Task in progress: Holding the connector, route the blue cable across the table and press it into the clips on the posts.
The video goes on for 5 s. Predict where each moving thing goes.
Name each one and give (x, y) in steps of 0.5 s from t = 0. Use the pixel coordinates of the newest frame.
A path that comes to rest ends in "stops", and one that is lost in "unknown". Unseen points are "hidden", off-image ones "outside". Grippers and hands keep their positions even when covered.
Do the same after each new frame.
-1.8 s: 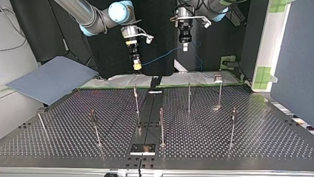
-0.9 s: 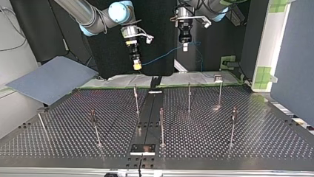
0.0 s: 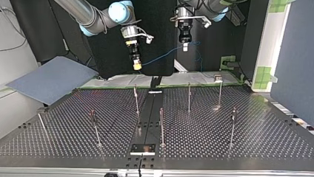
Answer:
blue cable with connector: (186, 47) (186, 47) (186, 47) (186, 47) (186, 47) (187, 47) (187, 46) (188, 46) (188, 46) (190, 53) (195, 60)
robot's left gripper: (185, 50) (185, 50) (185, 50) (185, 50) (185, 50) (185, 50) (185, 50) (190, 49) (190, 49) (188, 57) (201, 66)
robot's right gripper: (138, 66) (138, 66) (138, 66) (138, 66) (138, 66) (140, 64) (141, 59) (141, 59) (141, 59) (149, 69) (156, 77)

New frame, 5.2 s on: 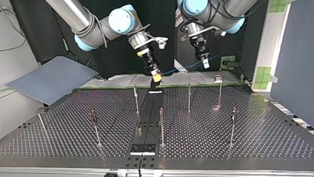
blue cable with connector: (197, 64) (204, 69) (212, 77) (219, 83) (224, 91) (227, 96) (229, 98) (229, 100) stops
robot's left gripper: (207, 67) (219, 74) (234, 83) (242, 92) (251, 104) (253, 109) (256, 115) (256, 117) (255, 129) (256, 129) (256, 125)
robot's right gripper: (158, 76) (163, 81) (170, 86) (179, 91) (189, 93) (192, 104) (194, 116) (194, 115) (190, 116) (189, 117) (187, 118)

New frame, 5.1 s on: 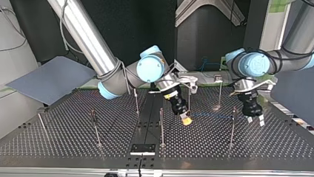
blue cable with connector: (228, 102) (227, 101) (226, 101) (224, 101) (223, 102) (223, 102) (223, 102) (223, 102) (222, 101) (221, 101) (220, 98)
robot's left gripper: (257, 123) (249, 115) (245, 103) (231, 95) (224, 101) (218, 111) (216, 119) (214, 122) (215, 122) (215, 118) (213, 104)
robot's right gripper: (187, 118) (185, 118) (185, 118) (184, 119) (180, 121) (180, 121) (180, 121) (179, 121) (179, 121) (178, 119) (176, 110)

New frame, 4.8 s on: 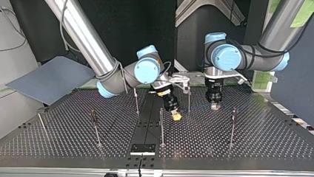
blue cable with connector: (221, 100) (219, 94) (218, 89) (217, 86) (217, 85) (216, 87) (215, 91) (215, 93) (214, 93) stops
robot's left gripper: (214, 108) (212, 97) (206, 88) (203, 85) (202, 85) (203, 88) (202, 95) (205, 103) (205, 103) (205, 99) (205, 91)
robot's right gripper: (177, 113) (174, 104) (173, 93) (174, 88) (173, 86) (169, 89) (164, 93) (159, 97) (157, 98) stops

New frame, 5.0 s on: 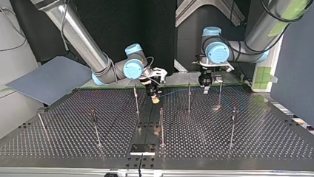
robot's left gripper: (204, 90) (196, 81) (194, 85) (188, 84) (176, 85) (177, 94) (176, 97) (177, 97) (176, 97) (177, 95) (177, 99)
robot's right gripper: (157, 98) (155, 98) (154, 98) (153, 98) (153, 98) (153, 98) (152, 99) (152, 99) (152, 100) (148, 101) (142, 100)

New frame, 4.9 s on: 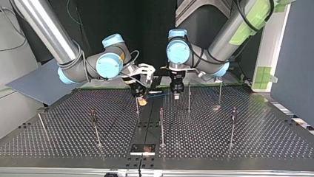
blue cable with connector: (208, 89) (206, 89) (205, 89) (205, 90) (204, 92) (203, 94) (202, 96) (200, 97) (199, 96) (198, 95) (196, 95)
robot's left gripper: (177, 98) (177, 101) (175, 106) (174, 109) (177, 115) (183, 123) (182, 129) (185, 131) (182, 124) (180, 116) (174, 106)
robot's right gripper: (144, 99) (137, 103) (136, 104) (138, 106) (137, 110) (132, 114) (129, 117) (124, 121) (122, 121) (117, 122) (116, 122)

